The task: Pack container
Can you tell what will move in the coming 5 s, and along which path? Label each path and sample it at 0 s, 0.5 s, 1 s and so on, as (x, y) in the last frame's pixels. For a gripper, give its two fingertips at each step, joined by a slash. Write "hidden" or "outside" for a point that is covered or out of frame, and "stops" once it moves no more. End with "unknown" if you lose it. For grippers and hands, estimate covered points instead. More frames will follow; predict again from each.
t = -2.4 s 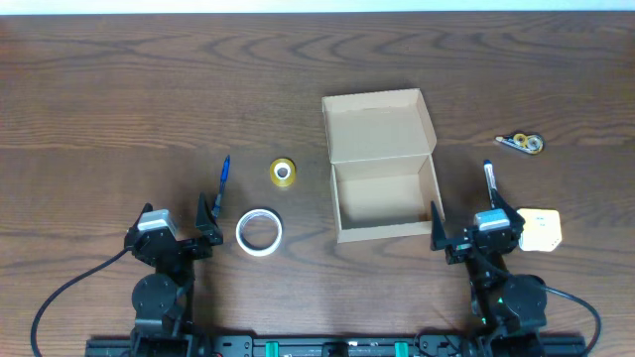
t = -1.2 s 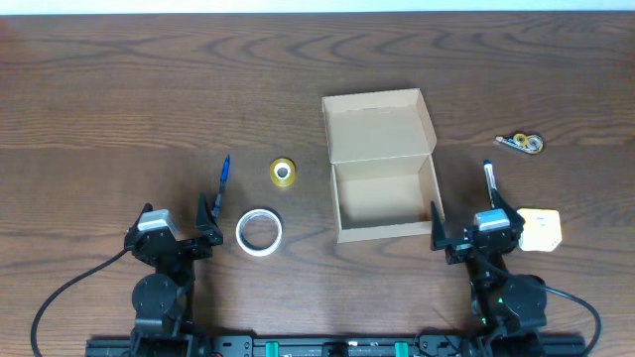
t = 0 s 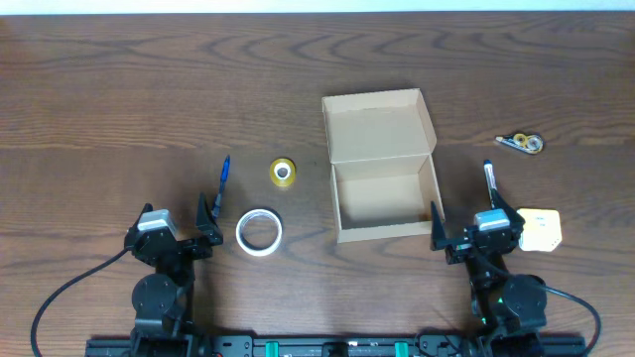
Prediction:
robot's left gripper: (150, 205)/(201, 195) (150, 205)/(201, 195) (150, 205)/(201, 195) (150, 205)/(201, 195) (149, 202)/(200, 192) (157, 183)/(212, 187) (143, 224)/(201, 224) (184, 192)/(237, 195) (193, 210)/(243, 212) (189, 212)/(240, 212) (184, 211)/(236, 210)
robot's right gripper: (435, 204)/(490, 192) (435, 203)/(490, 192) (448, 191)/(502, 183) (438, 200)/(488, 195) (437, 200)/(482, 197) (468, 185)/(505, 185) (473, 187)/(533, 187) (478, 178)/(545, 178) (474, 207)/(539, 205) (488, 197)/(550, 207) (527, 191)/(587, 215)

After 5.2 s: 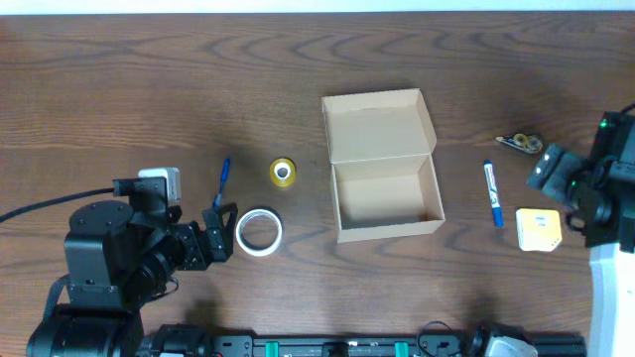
robot's left gripper: (181, 207)/(234, 206) (168, 203)/(222, 196) stops
robot's right gripper: (549, 162)/(608, 190) (542, 171)/(595, 199) (553, 208)/(598, 246) (536, 188)/(562, 231) (536, 195)/(568, 235) (521, 193)/(565, 217) (501, 196)/(548, 211) (507, 197)/(552, 226) (544, 215)/(576, 266) (548, 215)/(567, 268) (542, 209)/(556, 259)

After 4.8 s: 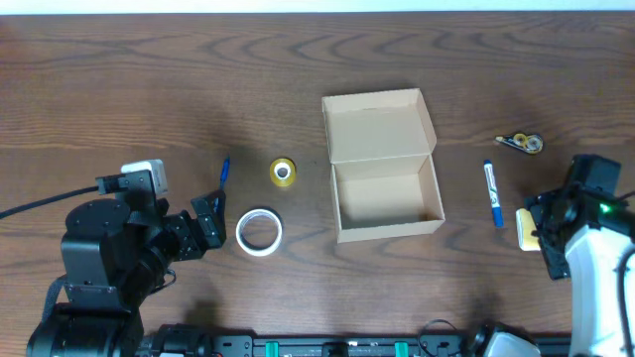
yellow sticky note pad: (539, 229) (539, 229) (539, 229) (539, 229) (538, 228) (537, 228) (537, 227) (535, 222) (530, 211) (516, 177) (502, 144)
robot's right gripper: (542, 212)/(560, 262) (546, 202)/(557, 251) (552, 209)/(557, 257) (551, 198)/(557, 246) (538, 208)/(546, 253) (542, 200)/(549, 245) (540, 202)/(551, 245) (542, 203)/(552, 238) (531, 193)/(545, 225) (520, 159)/(538, 187) (500, 123)/(525, 146)

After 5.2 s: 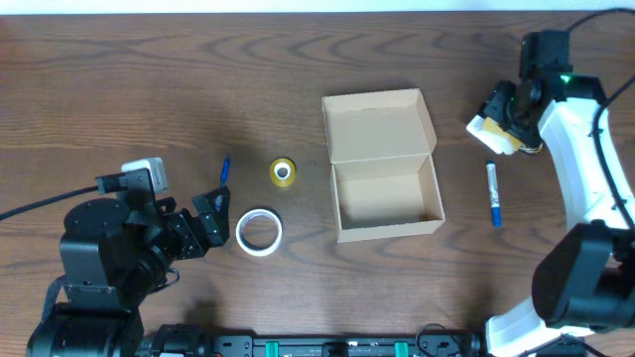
yellow sticky note pad: (496, 131) (468, 146) (440, 161) (417, 175) (414, 181) (411, 187) (418, 191) stops
open cardboard box: (383, 165) (383, 165) (383, 165) (383, 165) (384, 165) (385, 165) (395, 162) stops
robot's left gripper: (175, 198)/(226, 189) (175, 198)/(226, 189) (175, 205)/(226, 196) (171, 204)/(223, 196) (169, 204)/(222, 195) (169, 205)/(222, 196) (169, 204)/(222, 196) (169, 204)/(222, 196) (171, 211)/(223, 201) (195, 191)/(237, 179) (230, 203)/(266, 203)
robot's right gripper: (490, 110)/(520, 130) (431, 108)/(469, 112) (411, 140)/(451, 140) (397, 167)/(436, 164) (390, 184)/(428, 181) (383, 185)/(418, 181) (393, 177)/(436, 173) (391, 181)/(438, 175) (397, 107)/(455, 103) (410, 92)/(472, 89) (473, 75)/(546, 81)

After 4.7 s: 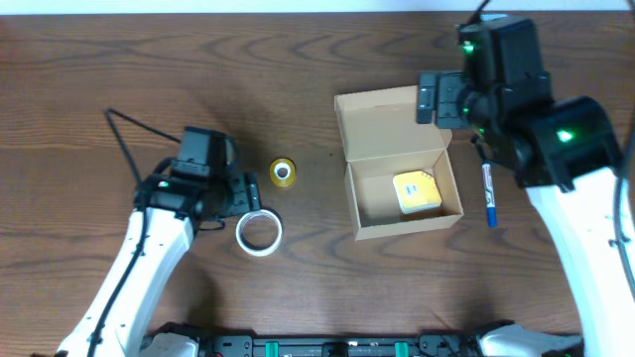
white tape roll: (259, 232) (259, 232) (259, 232) (263, 232) (264, 232) (264, 232) (264, 232) (268, 221) (273, 207) (298, 198) (328, 191)
robot's left gripper: (218, 200)/(257, 193) (228, 202)/(266, 204) (228, 234)/(256, 235) (240, 234)/(245, 233) (239, 233)/(247, 232) (237, 233)/(249, 231) (239, 233)/(248, 232) (244, 231)/(244, 231) (251, 215)/(252, 215) (271, 174)/(272, 174) (310, 166)/(311, 166)
robot's right gripper: (428, 85)/(495, 85) (484, 80)/(560, 87) (486, 86)/(563, 92) (486, 91)/(563, 96) (486, 92)/(563, 97) (488, 93)/(566, 98) (492, 95)/(571, 100) (492, 97)/(571, 102) (492, 102)/(570, 106) (486, 100)/(563, 104) (486, 100)/(563, 104)

